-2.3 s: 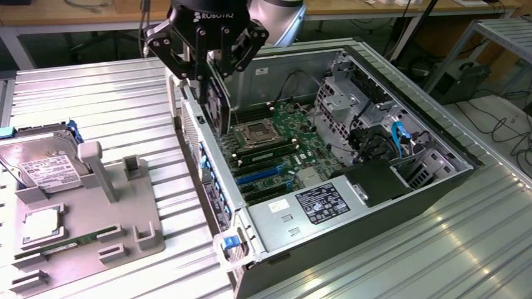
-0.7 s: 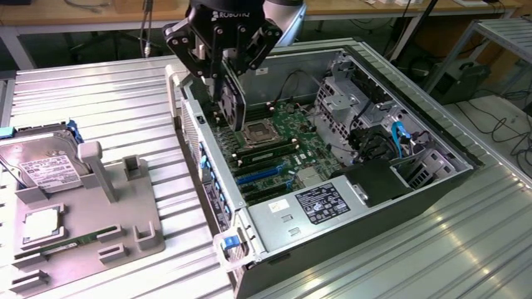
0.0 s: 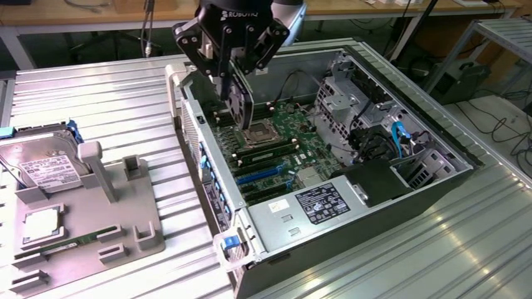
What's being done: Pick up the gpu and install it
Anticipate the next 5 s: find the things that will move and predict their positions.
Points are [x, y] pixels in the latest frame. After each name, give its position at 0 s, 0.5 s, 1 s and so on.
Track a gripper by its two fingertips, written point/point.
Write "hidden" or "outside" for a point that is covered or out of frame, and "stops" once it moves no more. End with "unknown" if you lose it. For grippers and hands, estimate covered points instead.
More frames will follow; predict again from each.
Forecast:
graphics card with fan: [231, 83] [236, 82] [241, 81] [245, 81] [250, 80] [254, 79] [259, 78] [265, 77] [269, 77] [273, 76] [276, 75]
gripper: [236, 94]/[224, 96] [241, 93]/[229, 96] [245, 93]/[233, 95] [249, 92]/[237, 94] [253, 91]/[241, 93] [257, 91]/[245, 93] [262, 90]/[250, 92] [267, 89]/[255, 91] [270, 88]/[259, 90] [274, 88]/[263, 90] [277, 87]/[266, 89]

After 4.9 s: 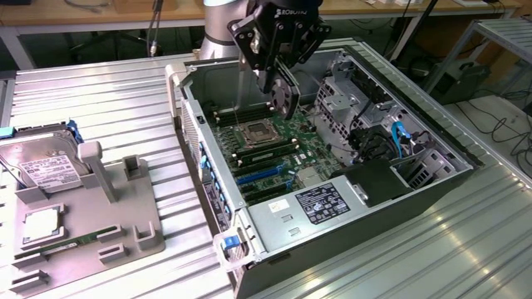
graphics card with fan: [275, 76] [280, 75] [284, 74] [287, 74] [290, 73] [292, 73] [294, 72] [297, 72] [300, 71] [304, 71] [308, 70]
gripper: [277, 87]/[265, 89] [279, 87]/[268, 89] [284, 86]/[273, 88] [287, 86]/[276, 87] [290, 85]/[279, 87] [292, 85]/[282, 87] [295, 84]/[284, 86] [298, 84]/[288, 85] [301, 83]/[290, 85] [304, 83]/[294, 85] [309, 82]/[299, 84]

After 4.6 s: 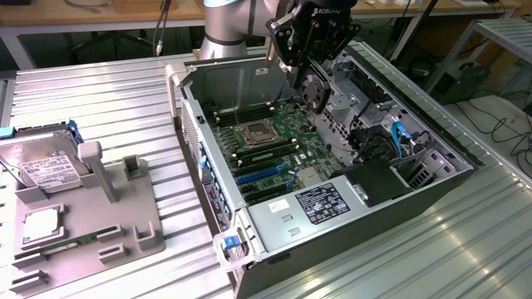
gripper: [305, 83]/[294, 85] [310, 82]/[300, 84] [315, 82]/[305, 83] stops

